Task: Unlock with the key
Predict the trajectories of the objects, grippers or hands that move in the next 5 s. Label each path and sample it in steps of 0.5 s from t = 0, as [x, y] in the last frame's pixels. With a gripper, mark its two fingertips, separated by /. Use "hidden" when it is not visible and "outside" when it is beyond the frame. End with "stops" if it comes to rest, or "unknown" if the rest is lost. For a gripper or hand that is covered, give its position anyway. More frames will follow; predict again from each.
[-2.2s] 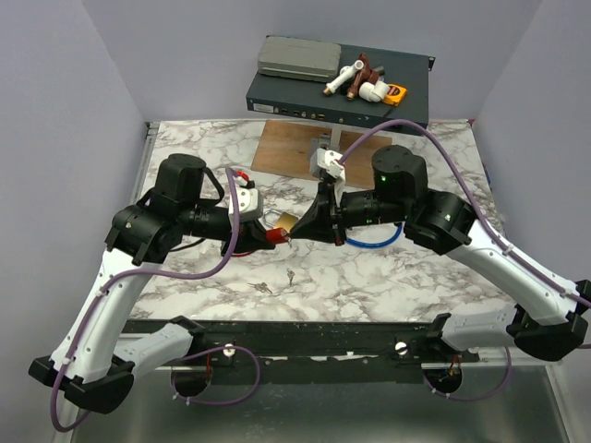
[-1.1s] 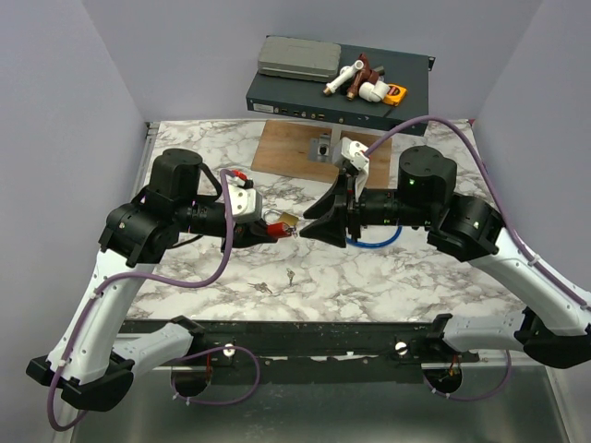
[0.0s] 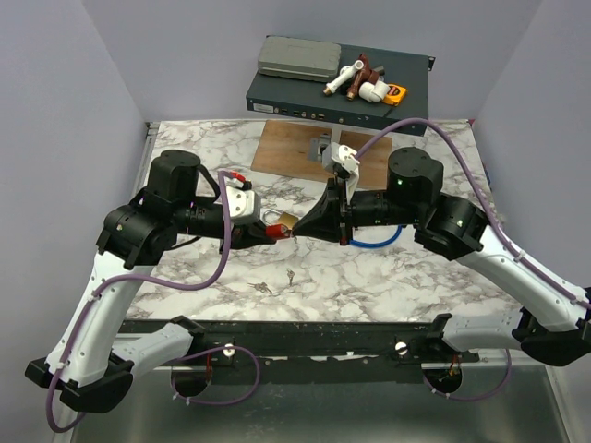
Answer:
red cable padlock: [272, 233] [270, 233] [271, 228] [257, 239] [256, 243] [256, 244] [256, 245] [255, 246] [253, 244] [258, 235] [265, 223]
robot's left gripper: [278, 238]/[278, 239] [277, 239]/[277, 241] [274, 234]/[274, 235] [260, 243]/[260, 244] [259, 247]/[259, 249] [261, 249]/[261, 250] [261, 250]/[261, 251] [260, 251]/[260, 252] [260, 249]/[260, 250] [260, 231]/[260, 233] [264, 217]/[264, 218]
robot's right gripper: [291, 231]/[291, 231] [287, 235]/[287, 234] [303, 228]/[309, 204] [302, 243]/[310, 220] [286, 246]/[292, 222] [280, 245]/[285, 223] [276, 245]/[280, 227] [277, 245]/[279, 232] [277, 241]/[277, 240] [275, 229]/[275, 229] [278, 223]/[278, 222]

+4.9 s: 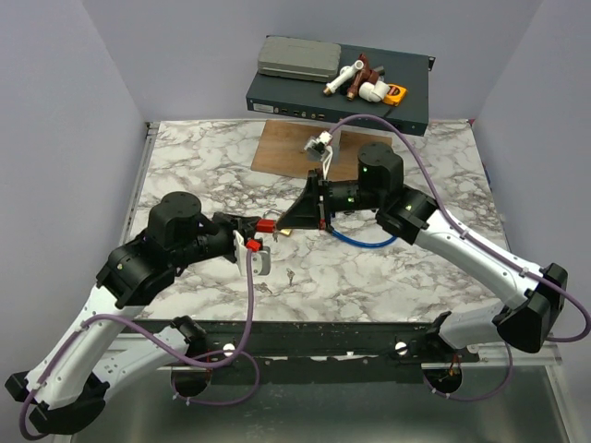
red cable padlock: [264, 225] [266, 221] [267, 220] [269, 221] [282, 243] [276, 250] [272, 250] [272, 244] stops
robot's left gripper: [263, 221]/[263, 222] [262, 209]/[262, 210] [263, 208]/[264, 209] [267, 216]/[267, 217] [283, 254]/[282, 255] [283, 257]/[283, 258] [281, 257]/[281, 258] [276, 248]/[275, 262] [266, 243]/[266, 254] [270, 245]/[270, 246] [272, 243]/[272, 244]
robot's right gripper: [277, 225]/[277, 225] [277, 216]/[277, 216] [280, 213]/[279, 213] [293, 199]/[294, 194] [311, 214]/[310, 189] [299, 241]/[297, 211] [281, 257]/[280, 232] [278, 244]/[278, 240] [280, 246]/[280, 241] [278, 246]/[278, 241] [286, 239]/[286, 235]

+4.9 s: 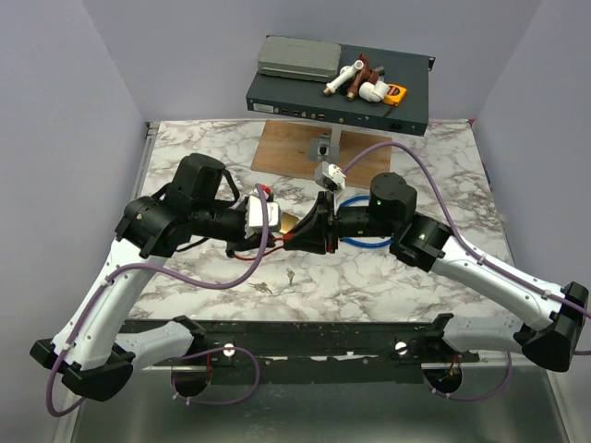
red cable padlock: [268, 246] [273, 238] [276, 234] [273, 237] [267, 241] [266, 241] [266, 242] [265, 244] [266, 241] stops
robot's left gripper: [273, 243]/[273, 244] [271, 242]/[271, 245] [258, 228]/[259, 246] [266, 229]/[266, 246] [277, 225]/[277, 237] [279, 229]/[279, 235] [280, 234]/[280, 235] [279, 237]/[279, 238] [277, 231]/[278, 232] stops
robot's right gripper: [286, 240]/[287, 235] [285, 239]/[286, 235] [287, 231]/[288, 227] [286, 234]/[286, 230] [284, 234]/[284, 230] [283, 235]/[283, 231] [283, 236]/[283, 231] [280, 234]/[281, 230] [284, 224]/[286, 220] [286, 223]/[287, 219] [282, 219]/[283, 215]

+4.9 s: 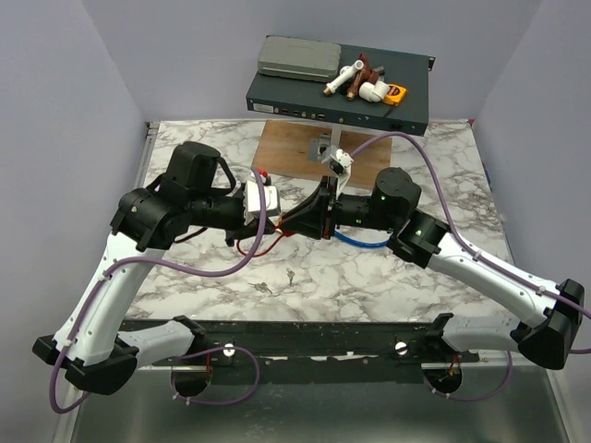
red cable padlock: [269, 240] [272, 242] [270, 229] [268, 220] [268, 218] [268, 216] [268, 213] [264, 209] [263, 206] [265, 207] [268, 208]
robot's left gripper: [275, 231]/[275, 231] [268, 237]/[268, 238] [258, 226]/[258, 227] [256, 221]/[256, 222] [256, 219]/[256, 220] [256, 220]/[256, 221] [254, 217]/[254, 218] [252, 209]/[252, 209] stops
robot's right gripper: [282, 220]/[283, 216] [286, 202]/[292, 187] [298, 205]/[302, 199] [293, 212]/[295, 210] [285, 221]/[286, 220] [284, 219]/[285, 218] [282, 215]/[282, 215] [278, 211]/[278, 212] [277, 207]/[277, 207] [278, 196]/[278, 209] [293, 176]/[297, 200]

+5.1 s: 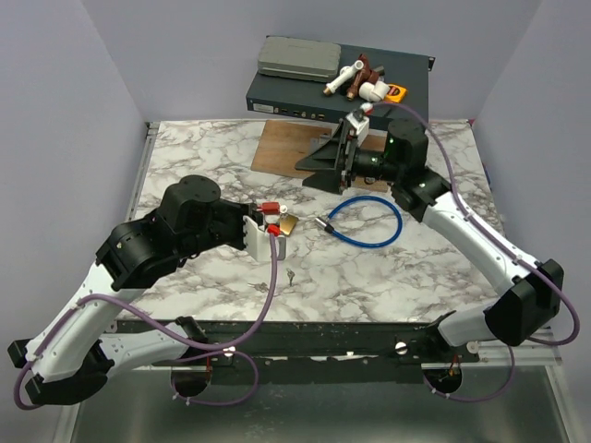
red cable padlock: [269, 209] [278, 228] [272, 242] [266, 250] [261, 251] [258, 250] [258, 249] hidden [277, 213] [264, 223] [241, 250]
robot's left gripper: [256, 208]/[256, 209] [264, 228]/[264, 229] [267, 236]/[267, 237] [266, 243]/[266, 243] [264, 245]/[264, 246] [260, 240]/[260, 241] [258, 244]/[258, 245] [259, 241]/[259, 242] [229, 236]/[229, 237] [201, 156]/[227, 198] [193, 177]/[222, 204]
robot's right gripper: [296, 167]/[302, 183] [311, 182]/[319, 166] [290, 223]/[292, 191] [276, 246]/[276, 218] [270, 255]/[270, 233] [268, 250]/[268, 244] [261, 254]/[262, 248] [262, 246]/[264, 241] [276, 218]/[278, 213] [276, 228]/[279, 223] [258, 254]/[261, 250]

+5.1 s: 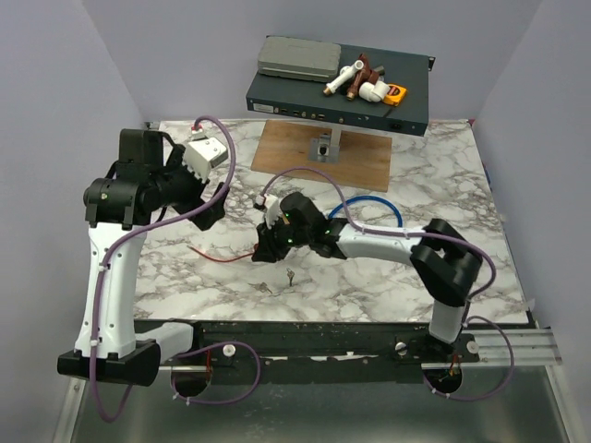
small silver key: [290, 276] [290, 276] [290, 276] [290, 276] [290, 276] [293, 277] [287, 260] [278, 238] [276, 231] [274, 229] [271, 227]
robot's left gripper: [196, 187]/[224, 212] [203, 218]/[227, 241] [207, 229]/[230, 251] [210, 232]/[232, 255] [210, 232]/[232, 255] [210, 232]/[232, 255] [222, 232]/[241, 254] [257, 231]/[267, 243] [271, 230]/[274, 235] [273, 232]/[273, 232] [265, 230]/[265, 231]
robot's right gripper: [253, 258]/[256, 255] [245, 261]/[254, 254] [261, 251]/[276, 239] [280, 267]/[289, 259] [286, 273]/[294, 265] [290, 269]/[291, 268] [289, 261]/[289, 261] [279, 219]/[279, 219] [274, 216]/[274, 216] [271, 213]/[271, 213] [273, 219]/[284, 213]

